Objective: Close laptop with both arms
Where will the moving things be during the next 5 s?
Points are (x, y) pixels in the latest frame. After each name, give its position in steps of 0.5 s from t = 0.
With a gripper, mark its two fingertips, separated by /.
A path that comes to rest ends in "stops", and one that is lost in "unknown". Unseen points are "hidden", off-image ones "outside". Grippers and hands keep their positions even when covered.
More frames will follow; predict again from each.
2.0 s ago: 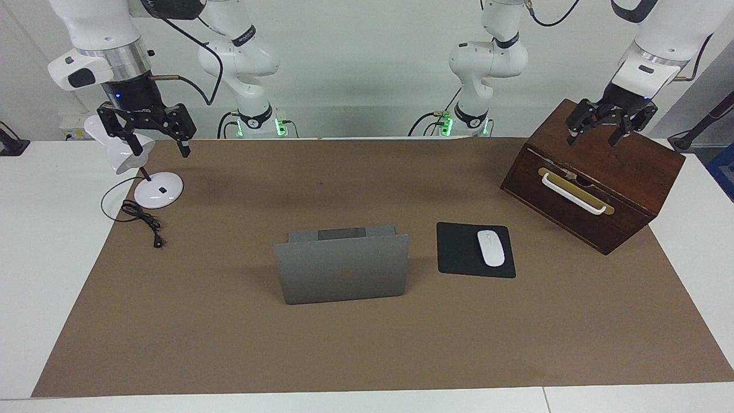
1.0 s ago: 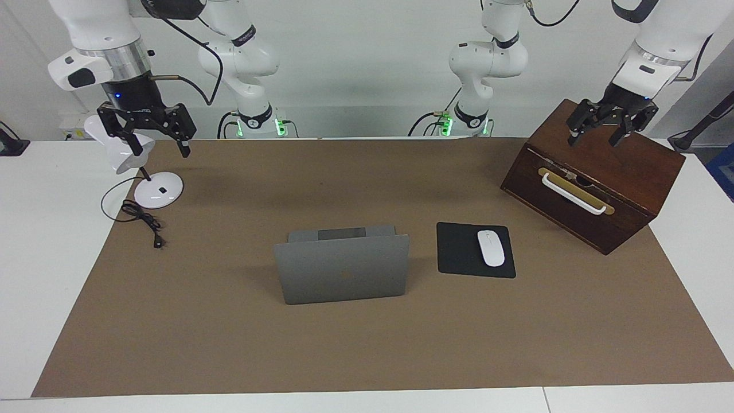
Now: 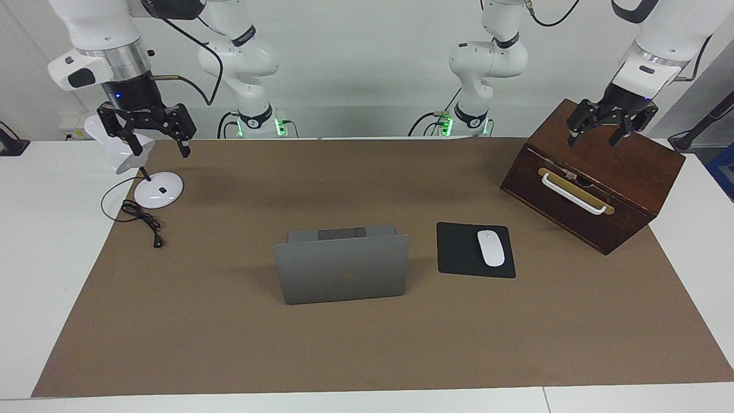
robot's left gripper: (575, 142)/(612, 142) (574, 142)/(611, 142) (571, 142)/(609, 142) (571, 143)/(607, 143) (585, 150)/(588, 150) (582, 153)/(582, 153) (553, 169)/(554, 169) (526, 177)/(526, 177) (497, 187)/(497, 187) (472, 192)/(472, 192) (442, 206)/(443, 206)
robot's right gripper: (141, 154)/(185, 155) (135, 148)/(180, 150) (182, 151)/(223, 154) (231, 150)/(267, 156) (235, 153)/(269, 160) (267, 161)/(298, 168) (288, 186)/(318, 195) (300, 190)/(329, 200) (315, 182)/(337, 196) stops

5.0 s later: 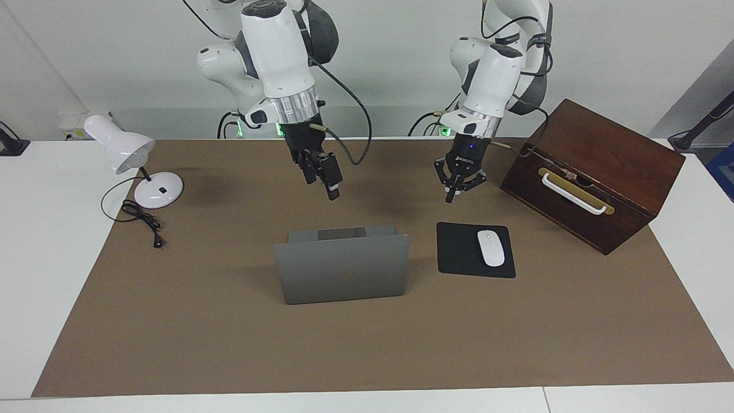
robot's left gripper: (441, 207)/(441, 207) (423, 218)/(423, 218) (416, 226)/(417, 226) (411, 237)/(412, 238) (397, 240)/(398, 240) (389, 237)/(390, 237) stops
robot's right gripper: (312, 183)/(333, 198) (310, 185)/(331, 200) (306, 187)/(327, 202) (301, 190)/(323, 205) (299, 192)/(320, 207) (297, 195)/(318, 210) (298, 200)/(319, 215) (319, 218)/(338, 233) (327, 225)/(342, 241) (342, 223)/(356, 240) (346, 224)/(360, 241)

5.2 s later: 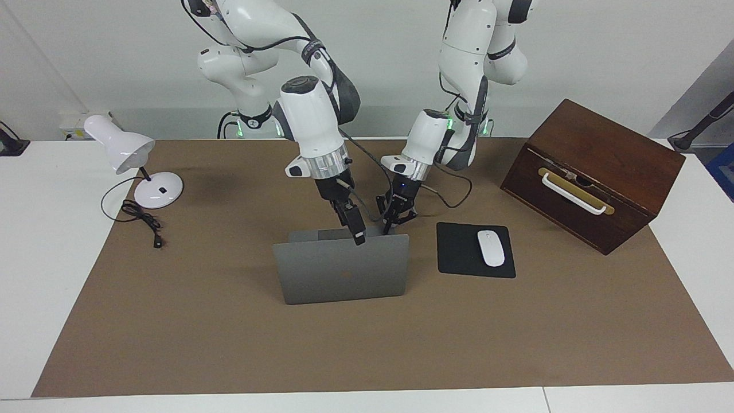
robot's right gripper: (345, 227)/(359, 244) (337, 231)/(349, 249) (335, 236)/(347, 255) (336, 239)/(347, 257) (341, 235)/(353, 254) (342, 228)/(353, 248) (337, 219)/(348, 238) (335, 218)/(346, 238) (332, 216)/(343, 235) (331, 212)/(342, 231) (332, 209)/(343, 227)

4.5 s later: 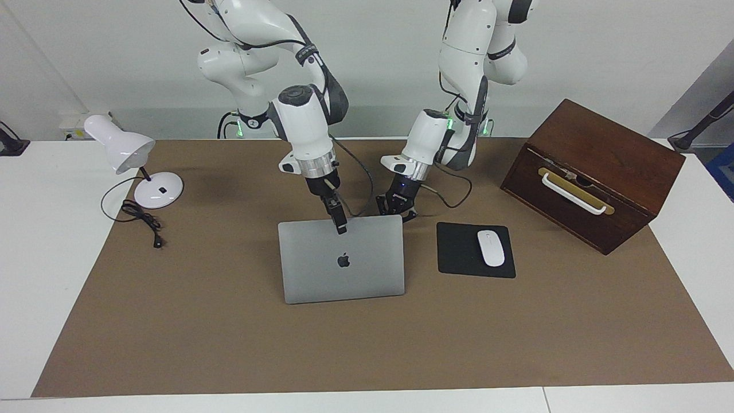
robot's right gripper: (331, 212)/(342, 230) (332, 209)/(343, 227) (329, 208)/(339, 225) (329, 207)/(339, 224) (331, 206)/(340, 223) (330, 207)/(339, 223) (330, 208)/(339, 224) (330, 210)/(339, 226) (330, 210)/(338, 226) (325, 194)/(335, 211) (304, 167)/(318, 183)

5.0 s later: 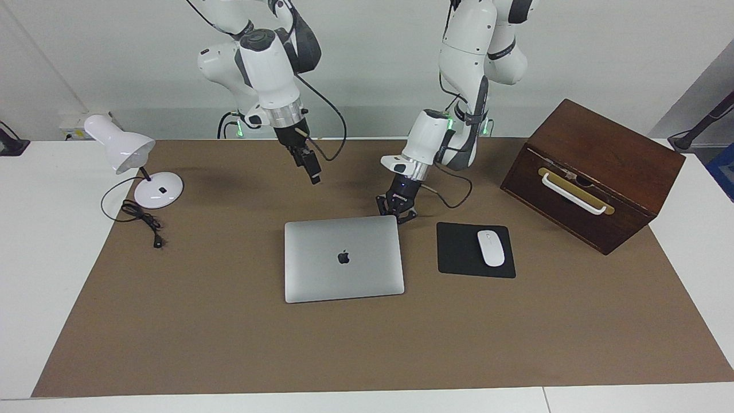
robot's left gripper: (386, 234)/(386, 234) (386, 234)/(387, 234) (394, 228)/(394, 228) (399, 221)/(399, 222) (410, 213)/(410, 213) (419, 209)/(420, 210) (437, 205)/(437, 205) (472, 199)/(473, 199) (536, 169)/(537, 169) (586, 148)/(587, 148) (600, 132)/(625, 134)
robot's right gripper: (301, 166)/(316, 182) (264, 154)/(285, 167) (228, 146)/(256, 155) (182, 128)/(214, 134) (149, 131)/(187, 136) (140, 134)/(184, 133) (144, 135)/(188, 133) (144, 143)/(188, 141) (135, 155)/(180, 154) (132, 160)/(177, 160) (120, 163)/(166, 163)

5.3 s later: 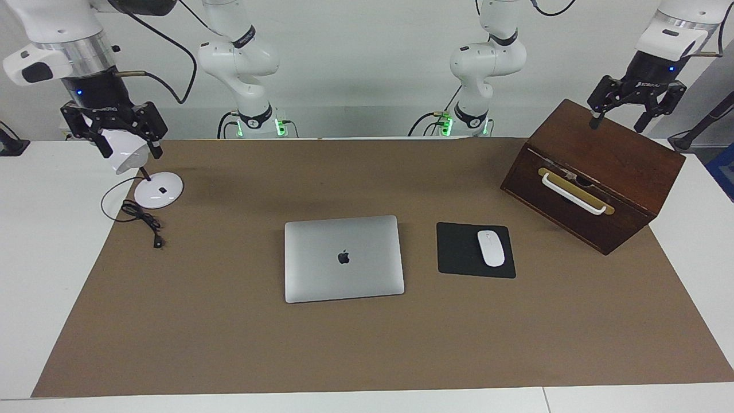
robot's left gripper: (597, 125)/(638, 127) (583, 131)/(623, 132) (570, 145)/(609, 147) stops
robot's right gripper: (111, 156)/(157, 156) (114, 154)/(160, 155) (125, 141)/(170, 141) (129, 137)/(173, 138) (142, 155)/(184, 157) (145, 156)/(186, 158) (146, 158)/(187, 159) (146, 158)/(187, 160) (145, 159)/(186, 161) (136, 139)/(179, 140) (124, 137)/(169, 139)

